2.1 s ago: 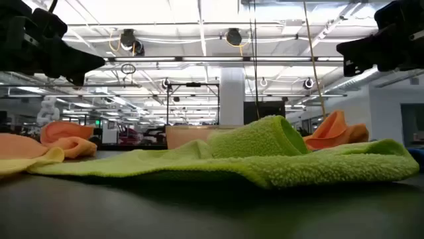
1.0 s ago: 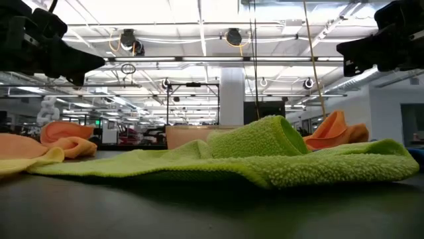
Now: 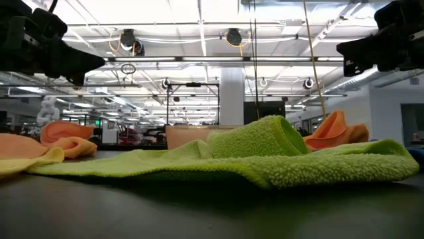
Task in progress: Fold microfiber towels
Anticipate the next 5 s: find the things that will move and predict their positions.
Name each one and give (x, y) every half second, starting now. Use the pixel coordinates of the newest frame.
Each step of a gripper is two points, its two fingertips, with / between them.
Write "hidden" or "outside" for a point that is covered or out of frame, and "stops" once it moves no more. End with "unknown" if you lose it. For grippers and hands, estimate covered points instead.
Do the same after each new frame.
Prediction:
green microfiber towel: (245, 158) (245, 158) (245, 158) (245, 158) (245, 158) (245, 158) (245, 158) (245, 158) (245, 158) (223, 139) (201, 128)
robot's left gripper: (105, 64)/(103, 63) (105, 64)/(103, 63) (108, 62)/(106, 60) (113, 52)/(113, 49) (152, 67)/(151, 65) (187, 110)/(187, 104) (205, 142)/(207, 134) (206, 150)/(207, 144) (208, 146)/(207, 146) (216, 81)/(216, 81) (207, 54)/(207, 54)
robot's right gripper: (340, 58)/(340, 58) (340, 58)/(340, 58) (340, 58)/(340, 58) (340, 58)/(340, 58) (340, 58)/(340, 58) (340, 58)/(340, 58) (340, 58)/(340, 58) (340, 58)/(340, 58) (339, 58)/(339, 58) (330, 64)/(330, 64) (329, 44)/(329, 44)

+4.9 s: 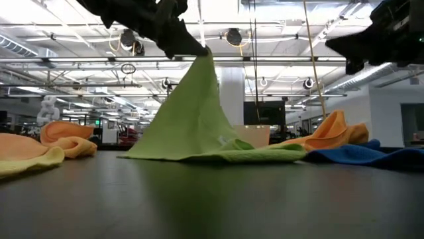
green microfiber towel: (201, 127) (201, 128) (201, 129) (201, 129) (204, 122) (208, 116) (210, 112) (209, 114) (208, 116) (203, 136) (181, 144)
robot's left gripper: (208, 53)/(208, 53) (207, 57)/(207, 57) (206, 58)/(206, 58) (205, 59)/(205, 59) (204, 61)/(204, 61) (201, 58)/(201, 58) (181, 3)/(181, 3) outside (149, 26)/(149, 26) (147, 93)/(147, 93) (147, 96)/(147, 96)
robot's right gripper: (327, 51)/(327, 51) (316, 76)/(315, 77) (274, 98)/(270, 102) (251, 138)/(249, 136) (250, 152)/(249, 150) (244, 113)/(244, 113) (261, 15)/(261, 15) outside (275, 13)/(275, 13) (286, 96)/(287, 97) (288, 107)/(291, 117)

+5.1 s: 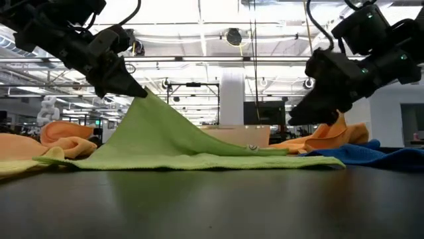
green microfiber towel: (176, 144) (176, 144) (176, 144) (180, 140) (188, 136) (194, 138) (188, 153) (187, 158) stops
robot's left gripper: (147, 96)/(147, 96) (148, 94)/(148, 94) (147, 94)/(147, 93) (150, 88)/(150, 88) (140, 75)/(140, 75) (100, 84)/(99, 84) (104, 110)/(94, 108) (125, 79)/(116, 73) (166, 91)/(161, 83) (192, 105)/(191, 93) (235, 118)/(240, 108)
robot's right gripper: (291, 113)/(290, 121) (282, 154)/(279, 151) (278, 146)/(277, 145) (272, 120)/(272, 120) (285, 77)/(285, 77) (310, 97)/(310, 97) (319, 107)/(314, 109) (291, 111)/(287, 115) (283, 134)/(283, 140) (277, 145)/(278, 150) (271, 132)/(271, 133)

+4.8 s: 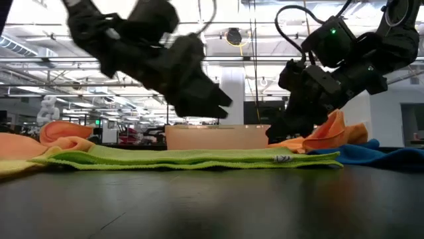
green microfiber towel: (186, 159) (186, 158) (185, 158) (194, 155) (203, 151) (212, 148) (213, 148) (213, 149) (213, 148) (216, 142) (223, 136)
robot's left gripper: (229, 116)/(232, 105) (238, 111)/(243, 101) (240, 108)/(245, 98) (239, 110)/(243, 94) (243, 107)/(239, 89) (241, 125)/(237, 110) (253, 121)/(251, 113) (246, 125)/(244, 118) (248, 121)/(248, 120) (250, 110)/(250, 110) (248, 94)/(248, 94)
robot's right gripper: (268, 133)/(268, 133) (281, 145)/(282, 149) (278, 147)/(278, 148) (253, 119)/(253, 119) (248, 112)/(248, 112) (247, 111)/(247, 111) (250, 114)/(250, 114) (250, 113)/(250, 113) (250, 114)/(250, 114) (268, 88)/(266, 94) (287, 80)/(279, 108)

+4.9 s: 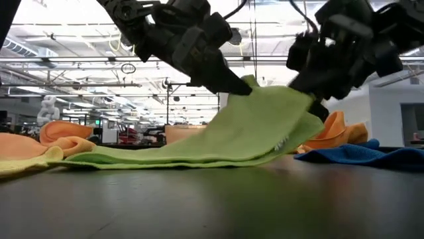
green microfiber towel: (224, 135) (220, 139) (220, 139) (221, 102) (221, 76) (199, 93) (196, 119) (196, 129) (191, 133) (187, 139) (185, 146)
robot's left gripper: (249, 91)/(249, 91) (246, 98)/(246, 98) (247, 97)/(247, 97) (228, 22)/(228, 22) outside outside (197, 72)/(197, 72) (191, 91)/(191, 91) (172, 98)/(172, 98) (153, 107)/(152, 108) (136, 109)/(128, 108)
robot's right gripper: (284, 93)/(279, 117) (293, 98)/(288, 122) (299, 122)/(297, 127) (288, 44)/(288, 44) outside outside (256, 75)/(256, 75) (242, 82)/(242, 82) (237, 103)/(237, 103) (231, 92)/(231, 92) (241, 118)/(239, 120)

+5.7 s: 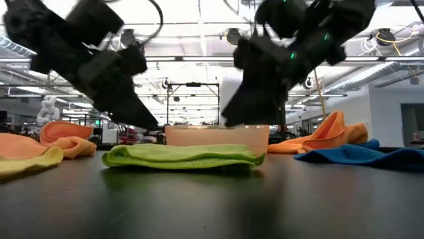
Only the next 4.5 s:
green microfiber towel: (183, 157) (185, 156) (187, 156) (189, 155) (213, 116) (217, 99) (215, 110) (217, 128) (218, 139) (219, 141)
robot's left gripper: (156, 130)/(155, 126) (154, 145)/(153, 132) (162, 171)/(162, 156) (154, 156)/(154, 156) (185, 85)/(185, 85) (199, 63)/(199, 63) (195, 87)/(195, 87) (199, 118)/(199, 118) (195, 122)/(197, 123) (197, 102)/(202, 101)
robot's right gripper: (226, 119)/(229, 127) (235, 150)/(239, 158) (236, 152)/(238, 157) (234, 146)/(234, 146) (234, 76)/(234, 76) (239, 66)/(239, 66) (243, 85)/(243, 85) (245, 120)/(245, 120) (249, 128)/(250, 128) (242, 96)/(247, 98)

